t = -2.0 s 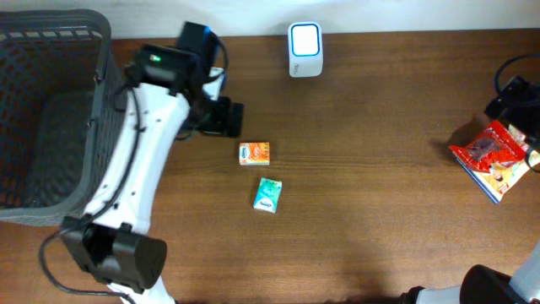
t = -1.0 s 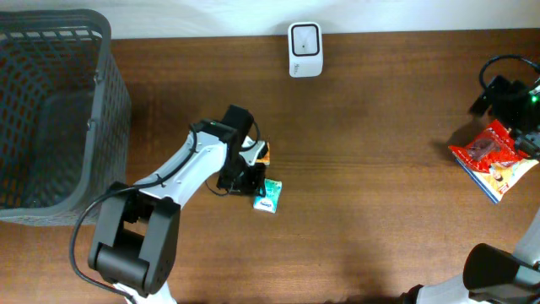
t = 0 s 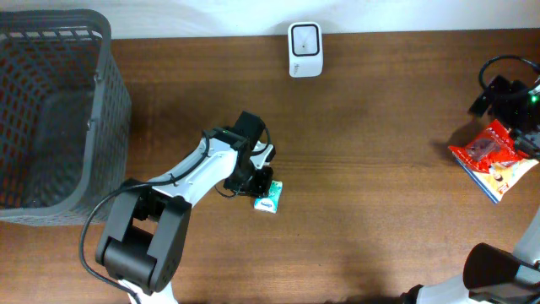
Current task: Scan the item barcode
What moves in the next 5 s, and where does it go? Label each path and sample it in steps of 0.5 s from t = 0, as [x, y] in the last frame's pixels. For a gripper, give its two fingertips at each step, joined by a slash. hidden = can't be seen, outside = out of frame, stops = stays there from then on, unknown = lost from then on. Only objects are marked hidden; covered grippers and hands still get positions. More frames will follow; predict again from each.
teal tissue pack: [268, 196] [279, 180] [289, 164] [300, 148] [300, 150] [293, 148] hidden hidden [286, 142] stops
robot's left gripper: [258, 194]/[266, 195] [265, 187]/[265, 187] [278, 129]/[278, 129] [298, 148]/[298, 148] [314, 160]/[316, 162] [298, 133]/[298, 133] [297, 151]/[297, 151] [302, 157]/[302, 157] [296, 129]/[297, 129] [261, 115]/[277, 118] [278, 132]/[289, 132]
robot's right gripper: [469, 111]/[513, 142] [469, 111]/[513, 142] [471, 112]/[516, 141] [483, 104]/[532, 132] [487, 106]/[536, 133] [487, 107]/[536, 134] [486, 108]/[536, 136] stops

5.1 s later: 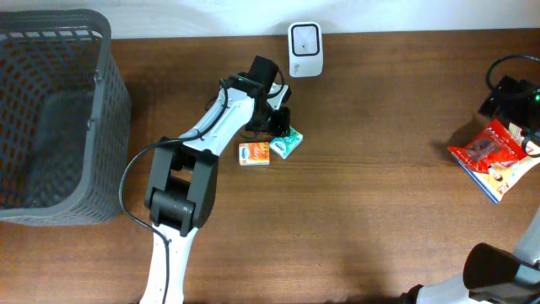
teal tissue pack: [286, 142] [286, 142] [276, 138] hidden hidden [249, 117] [253, 120] [253, 120] [253, 120] [251, 120] [243, 118]
robot's left gripper: [279, 132]/[289, 133] [283, 135]/[283, 135] [271, 126]/[271, 126] [249, 91]/[249, 91] [243, 103]/[243, 103] [261, 115]/[264, 117] [262, 116]/[267, 118] [236, 104]/[236, 104] [249, 113]/[249, 113] [247, 117]/[247, 117] [238, 114]/[238, 114]

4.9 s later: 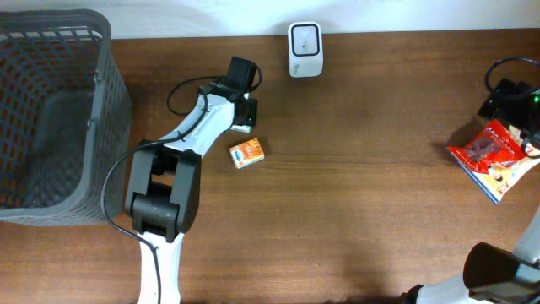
teal tissue pack: [243, 118] [241, 117] [241, 117] [240, 117] [229, 117] [229, 117] [229, 117] [229, 117] [230, 118] [286, 118] [328, 126]
robot's left gripper: [238, 114]/[238, 114] [236, 113]/[236, 113] [234, 100]/[234, 100] [233, 115]/[233, 115] [223, 114]/[227, 114] [176, 98]/[217, 94] [139, 89]/[184, 80] [126, 97]/[172, 87] stops
robot's right gripper: [484, 114]/[533, 142] [484, 114]/[533, 142] [483, 114]/[533, 142] [483, 115]/[532, 143] [466, 101]/[509, 130] [336, 80]/[369, 95] [249, 96]/[267, 103] [224, 115]/[240, 120] [236, 119]/[239, 120] [294, 122]/[294, 122] [350, 124]/[351, 124]

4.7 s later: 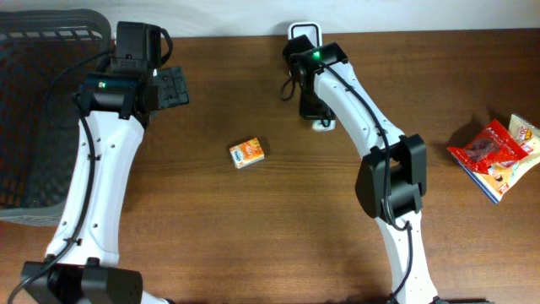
teal tissue pack: [322, 118] [332, 131] [337, 139] [337, 139] [337, 139] [337, 139] [337, 139] [337, 139] [337, 139] [337, 139] hidden
robot's left gripper: [126, 97]/[172, 87] [126, 97]/[172, 87] [126, 97]/[172, 87] [125, 97]/[173, 87] [132, 101]/[179, 91] [139, 102]/[185, 92] [178, 102]/[214, 95] [270, 103]/[298, 107] [332, 112]/[345, 117] [350, 133]/[357, 136] [351, 145]/[351, 145]
robot's right gripper: [332, 115]/[332, 115] [353, 135]/[353, 135] [334, 139]/[339, 138] [320, 127]/[346, 121] [410, 58]/[456, 76] [502, 108]/outside [493, 129]/[533, 162] stops

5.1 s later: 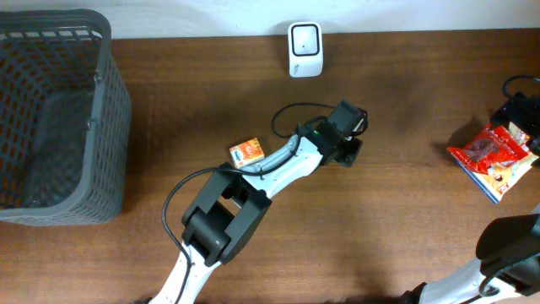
robot's left gripper: [346, 144]/[346, 144] [317, 120]/[317, 120] [212, 97]/[252, 101] [191, 110]/[231, 110] [190, 114]/[231, 114] stops
robot's right gripper: [492, 128]/[533, 162] [492, 129]/[532, 162] [495, 121]/[535, 154] [424, 107]/[459, 134] [330, 123]/[353, 139] [315, 132]/[331, 143] [312, 132]/[325, 141] [325, 136]/[325, 136] [346, 47]/[347, 47] [316, 47]/[316, 46] [313, 40]/[313, 40]

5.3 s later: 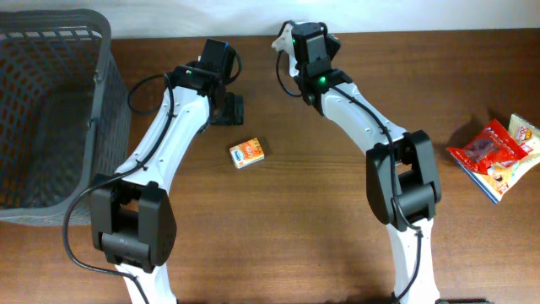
robot's left gripper: [190, 115]/[230, 116] [190, 115]/[231, 116] [191, 117]/[231, 117] [194, 120]/[234, 120] [205, 130]/[244, 131] [229, 141]/[245, 142] [241, 153]/[251, 154] [250, 157]/[261, 154] [261, 138]/[283, 136] [241, 142]/[259, 142] [257, 143]/[258, 143]
robot's right gripper: [324, 37]/[325, 37] [475, 49]/[476, 49] [514, 131]/[514, 131] [509, 137]/outside [510, 107]/outside [417, 109]/[450, 137] [354, 114]/[389, 131] [344, 119]/[379, 135] [344, 123]/[379, 139] [344, 118]/[379, 134] [344, 118]/[379, 134]

